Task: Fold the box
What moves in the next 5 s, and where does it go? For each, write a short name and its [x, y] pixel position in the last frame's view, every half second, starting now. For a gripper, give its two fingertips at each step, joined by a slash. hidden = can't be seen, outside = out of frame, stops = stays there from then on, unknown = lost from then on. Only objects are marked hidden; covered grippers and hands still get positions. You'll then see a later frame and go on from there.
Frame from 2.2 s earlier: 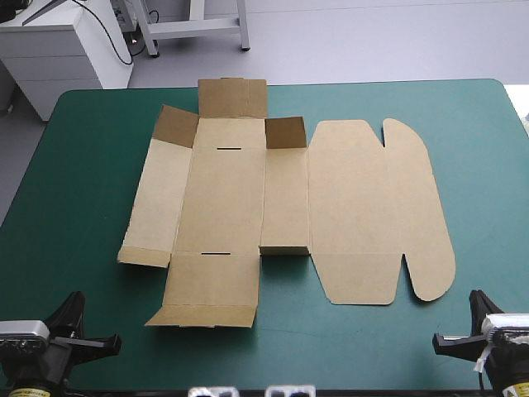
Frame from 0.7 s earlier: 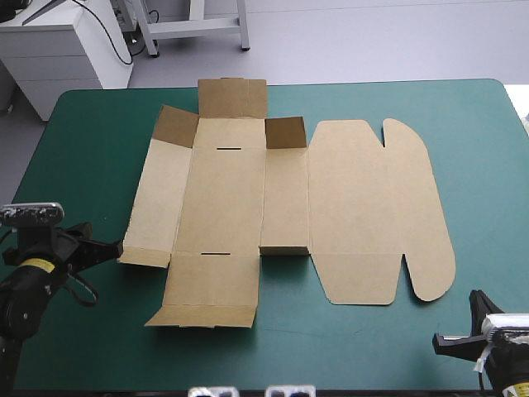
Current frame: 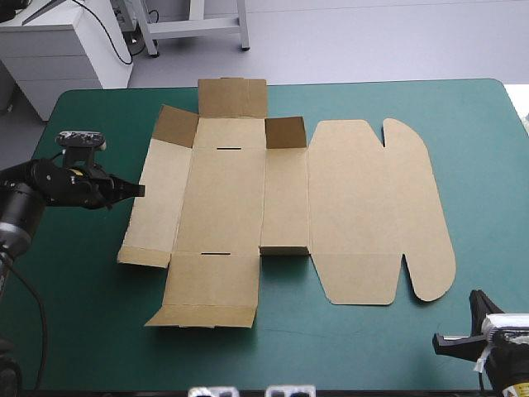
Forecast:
brown cardboard box: [289, 207] [289, 207] [289, 207] [291, 207] [294, 206] [296, 206] [293, 216] [287, 232] [279, 245] [268, 244] [291, 254]
left gripper: [118, 180]/[120, 184] [128, 198]/[129, 203] [126, 203]/[125, 209] [137, 207]/[135, 212] [156, 210]/[151, 215] [174, 214]/[168, 217] [186, 201]/[179, 201] [193, 177]/[187, 173] [204, 154]/[199, 146] [229, 137]/[227, 128] [254, 144]/[252, 134]

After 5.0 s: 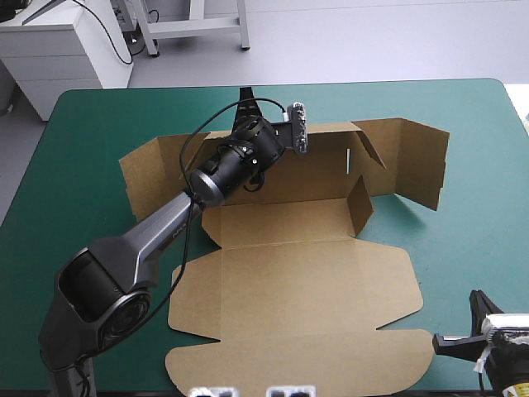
brown cardboard box: [291, 254] [293, 255] [294, 259] [294, 261] [293, 264] [293, 265] [294, 265] [294, 265] [294, 265] [290, 266] [287, 267]
left gripper: [254, 144]/[252, 134] [253, 151]/[252, 140] [254, 164]/[254, 147] [252, 166]/[252, 150] [251, 168]/[250, 154] stops
right gripper: [473, 292]/[479, 291] [473, 292]/[479, 291] [473, 292]/[479, 291] [471, 281]/[477, 280] [470, 270]/[475, 269] [454, 229]/[459, 227] [418, 142]/[420, 139] [398, 136]/[398, 131] [401, 140]/[401, 135] [400, 163]/[400, 158] [390, 200]/[390, 195]

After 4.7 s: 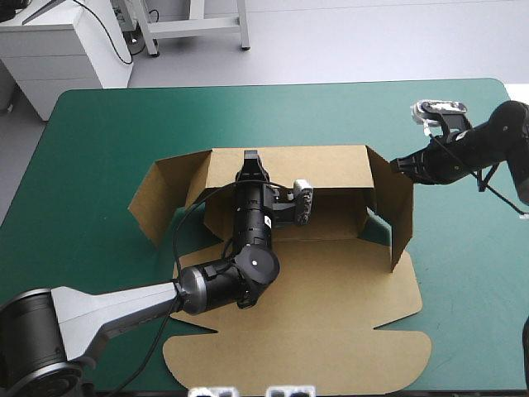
brown cardboard box: [288, 266] [286, 267] [286, 267] [285, 267] [285, 267] [289, 265] [293, 264] [296, 263] [298, 262] [300, 260] [302, 258]
left gripper: [250, 170]/[250, 156] [250, 170]/[250, 156] [251, 170]/[251, 156] [251, 170]/[251, 156] [251, 170]/[251, 156] [252, 170]/[252, 156] [253, 170]/[253, 156] [253, 172]/[253, 156] [261, 180]/[262, 160] [272, 193]/[274, 165] [278, 204]/[281, 174]
right gripper: [399, 175]/[399, 170] [386, 213]/[386, 209] [371, 221]/[371, 216] [355, 222]/[355, 216] [343, 225]/[344, 220] [342, 214]/[345, 210] [340, 204]/[353, 196] [334, 201]/[363, 187] [337, 196]/[367, 182] [345, 191]/[368, 180] [350, 186]/[367, 179]

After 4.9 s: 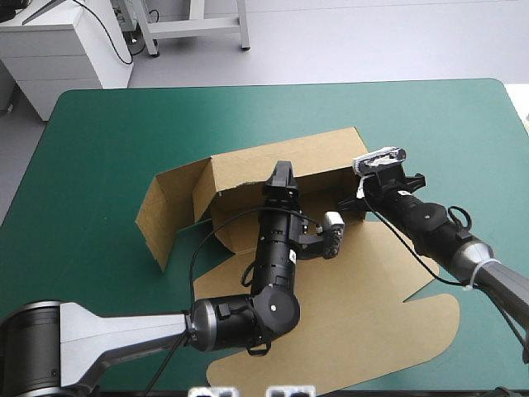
brown cardboard box: [302, 259] [302, 257] [302, 256] [302, 255] [300, 254] [305, 257] [310, 256] [309, 248] [308, 238] [307, 229] [307, 220]
left gripper: [280, 203]/[283, 170] [272, 208]/[272, 190] [209, 180]/[206, 174] [97, 169]/[97, 173] [80, 168]/[81, 174] [79, 168]/[81, 174] [80, 169]/[82, 174] [81, 167]/[82, 172] stops
right gripper: [350, 187]/[369, 179] [350, 183]/[361, 178] [350, 181]/[359, 178] [350, 181]/[359, 178] [349, 181]/[358, 178] [352, 177]/[363, 174] [364, 168]/[374, 167] [371, 160]/[382, 158] [365, 154]/[383, 152] [356, 148]/[384, 146] [348, 144]/[384, 141]

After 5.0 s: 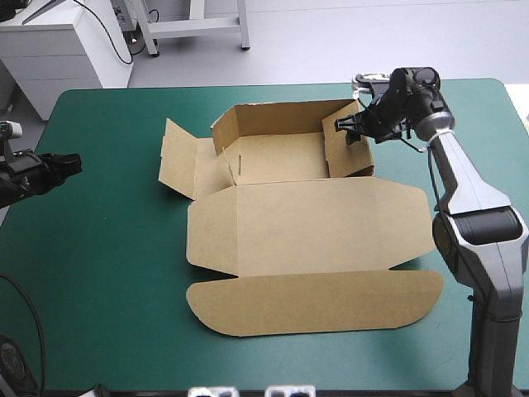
brown cardboard box: [307, 220] [307, 220] [309, 223] [308, 204] [292, 160] [279, 171] [289, 193] [310, 196] [328, 198] stops
left gripper: [80, 165]/[81, 170] [81, 165]/[82, 170] [83, 165]/[83, 171] [88, 164]/[88, 170] [114, 162]/[114, 166] [151, 158]/[152, 162] [168, 152]/[168, 157] [196, 144]/[196, 149] [219, 137]/[219, 142] [224, 133]/[224, 138] [237, 124]/[238, 130]
right gripper: [348, 142]/[384, 140] [345, 159]/[382, 156] [350, 168]/[377, 165] [370, 143]/[380, 140] [384, 98]/[395, 96] [370, 99]/[381, 97] [356, 115]/[367, 112] [363, 119]/[374, 116] [370, 122]/[381, 119] stops

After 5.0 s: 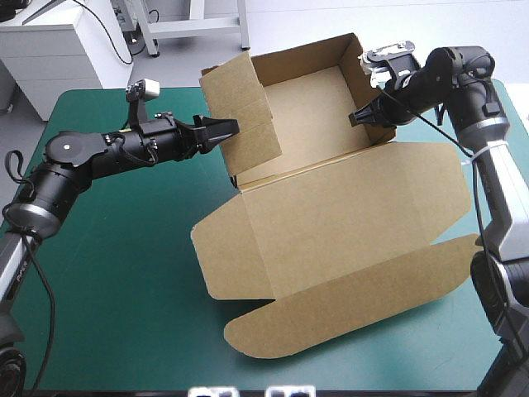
brown cardboard box: [331, 198] [327, 197] [324, 196] [322, 193] [321, 188] [320, 184] [311, 200] [301, 217] [300, 220] [300, 223] [299, 225]
left gripper: [237, 124]/[238, 130] [240, 131]/[241, 136] [243, 137]/[245, 142] [238, 143]/[236, 148] [226, 149]/[218, 152] [214, 154]/[201, 157] [220, 159]/[208, 160] [226, 163]/[217, 163] [234, 167]/[216, 167] [242, 171]/[215, 170] [250, 175]/[214, 174]
right gripper: [371, 122]/[382, 119] [365, 121]/[375, 119] [358, 121]/[369, 118] [355, 119]/[365, 117] [353, 117]/[364, 114] [351, 114]/[362, 111] [352, 137]/[362, 135] [353, 160]/[363, 160] [348, 165]/[366, 164] [342, 170]/[369, 169] [337, 175]/[373, 174]

